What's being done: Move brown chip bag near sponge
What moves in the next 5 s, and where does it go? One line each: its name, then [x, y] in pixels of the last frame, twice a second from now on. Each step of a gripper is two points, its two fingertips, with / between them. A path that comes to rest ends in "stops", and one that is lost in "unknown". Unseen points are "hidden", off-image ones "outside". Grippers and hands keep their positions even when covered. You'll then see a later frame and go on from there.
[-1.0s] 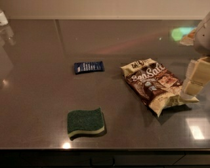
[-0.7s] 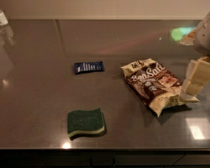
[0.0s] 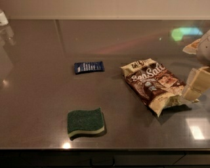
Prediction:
brown chip bag: [157, 85] [157, 85] [157, 85] [157, 85] [156, 86] [153, 86] [149, 81] [142, 76] [131, 74] [120, 83] [114, 90]
robot gripper: [183, 50]/[182, 100] [183, 58]/[180, 107] [180, 65]/[178, 111] [177, 72]/[176, 114] [175, 80]/[173, 113] [171, 84]/[171, 106] [167, 82]/[167, 96] [160, 76]/[161, 89] [150, 73]/[150, 87] [140, 81]/[142, 94] [135, 86]/[137, 100]

